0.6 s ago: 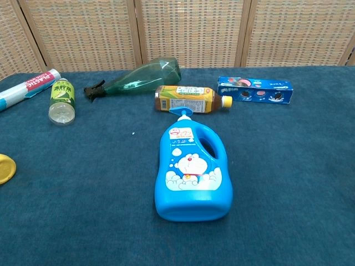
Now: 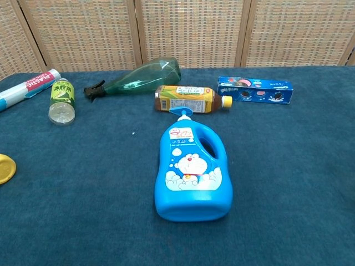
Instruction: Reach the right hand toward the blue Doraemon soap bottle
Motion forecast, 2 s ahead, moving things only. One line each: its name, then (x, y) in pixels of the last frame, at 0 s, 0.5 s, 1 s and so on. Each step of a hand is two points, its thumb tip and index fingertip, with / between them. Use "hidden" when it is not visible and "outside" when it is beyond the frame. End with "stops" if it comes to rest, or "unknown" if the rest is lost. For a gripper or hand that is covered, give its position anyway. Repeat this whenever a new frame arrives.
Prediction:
five-fingered robot hand: outside outside (354, 78)/(326, 48) (289, 121)/(252, 108) (248, 145)/(218, 140)

